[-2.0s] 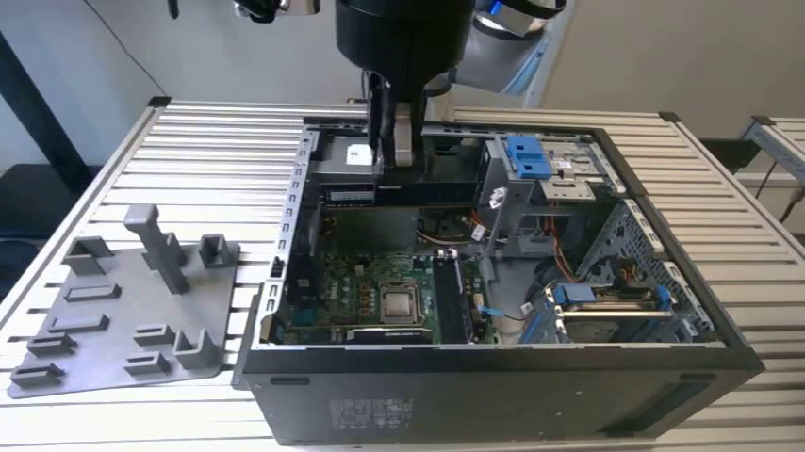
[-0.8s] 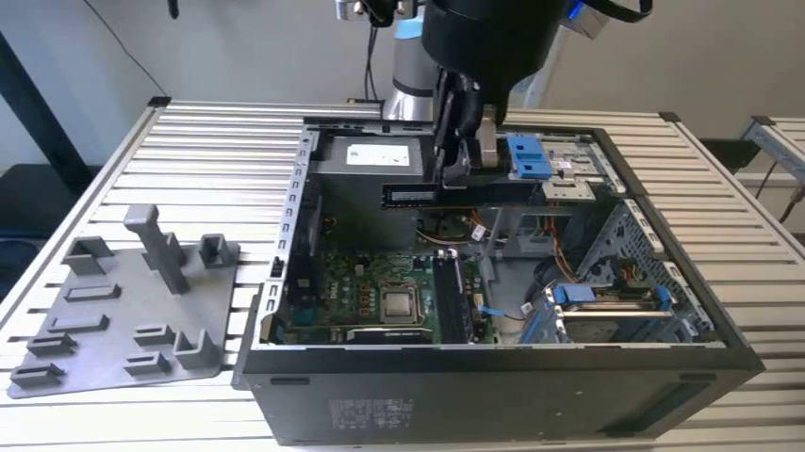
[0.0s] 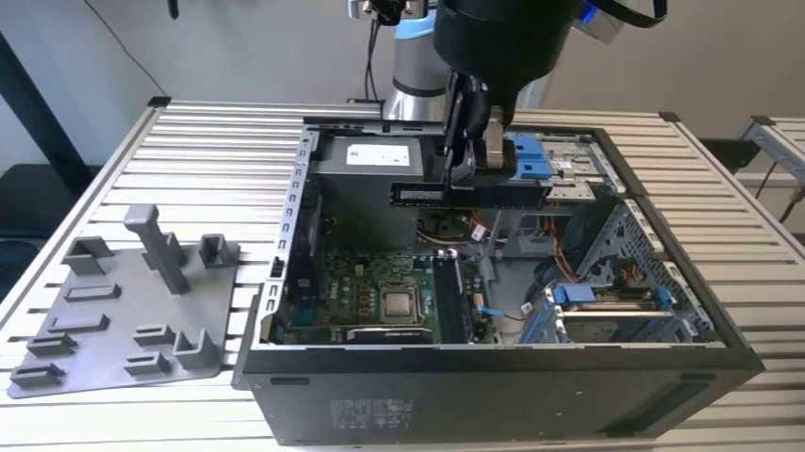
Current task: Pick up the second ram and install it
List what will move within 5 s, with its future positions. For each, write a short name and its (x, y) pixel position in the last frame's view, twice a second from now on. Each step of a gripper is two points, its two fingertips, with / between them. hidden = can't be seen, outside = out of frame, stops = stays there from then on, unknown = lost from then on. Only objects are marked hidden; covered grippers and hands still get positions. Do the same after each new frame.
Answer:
black RAM stick: (469, 196) (473, 196) (480, 196) (487, 196) (488, 196) (488, 195) (488, 190) (486, 181) (485, 172) (484, 164) (482, 155)
gripper: (455, 193)/(456, 197) (459, 193)/(460, 197) (468, 193)/(468, 197) (472, 193)/(473, 197) (473, 193)/(474, 197) (473, 192)/(474, 196) (473, 186)/(474, 190) (472, 177)/(472, 181) (471, 169)/(472, 173) (469, 161)/(470, 164) (468, 152)/(468, 156)

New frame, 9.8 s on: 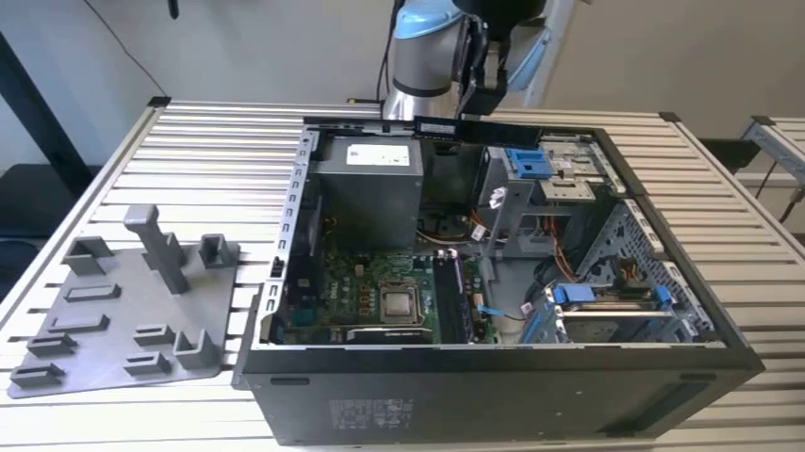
black RAM stick: (478, 132) (479, 133) (479, 135) (480, 137) (481, 139) (481, 141) (482, 143) (483, 145) stops

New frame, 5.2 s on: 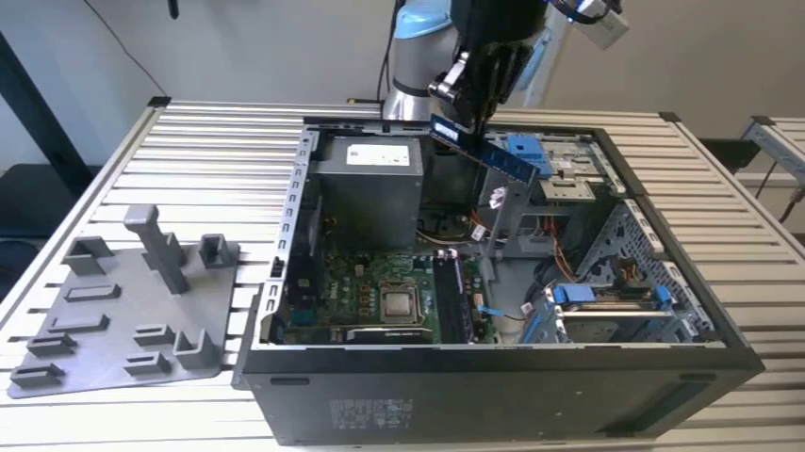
black RAM stick: (484, 151) (484, 153) (483, 155) (482, 158) (482, 160) (481, 161) (480, 163) (479, 164) stops

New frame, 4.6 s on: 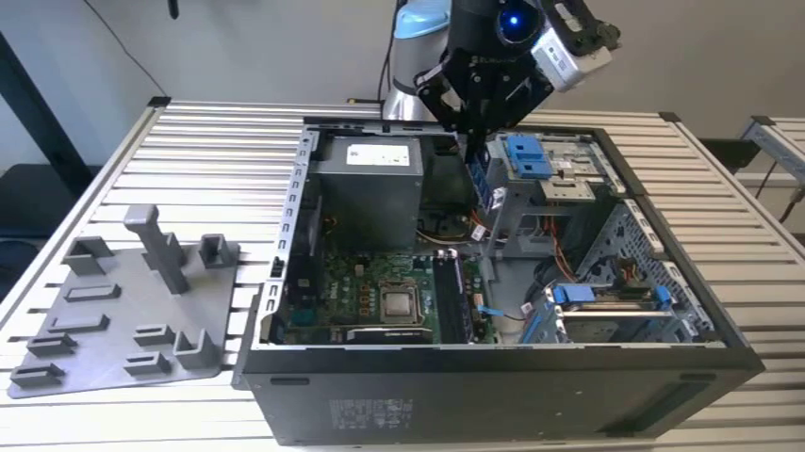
black RAM stick: (477, 168) (475, 169) (474, 170) (473, 171) (472, 172) (472, 173) (471, 174) (470, 177) (470, 181) (470, 185) (470, 191)
gripper: (474, 156)/(470, 157) (474, 157)/(470, 158) (473, 158)/(468, 158) (472, 159)/(467, 159) (471, 160)/(467, 160) (471, 161)/(466, 161) (471, 161)/(467, 161) (471, 163)/(467, 163) (472, 167)/(468, 167) (472, 170)/(468, 170) (471, 174)/(467, 174)

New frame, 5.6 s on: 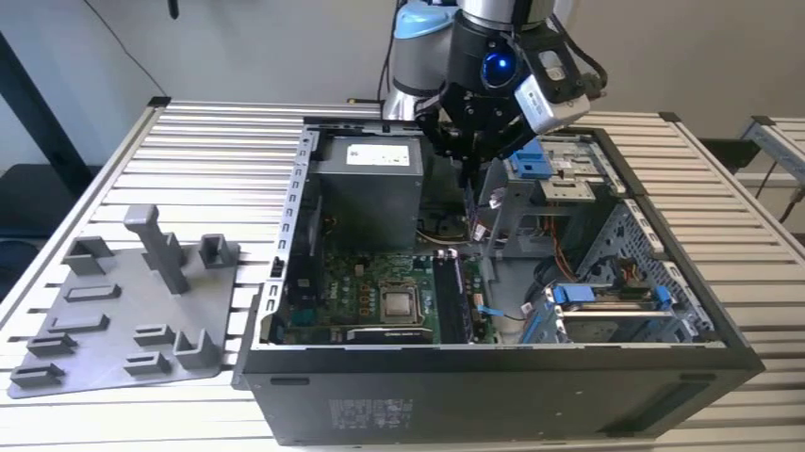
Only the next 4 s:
black RAM stick: (469, 197) (468, 204) (467, 211) (467, 217) (466, 229) (465, 237) (464, 242) (462, 249) (461, 254)
gripper: (469, 181)/(465, 181) (468, 187)/(464, 187) (467, 193)/(463, 193) (467, 199)/(463, 199) (468, 213)/(464, 213) (469, 223)/(464, 223) (468, 228)/(464, 228) (467, 233)/(463, 233) (465, 238)/(461, 238)

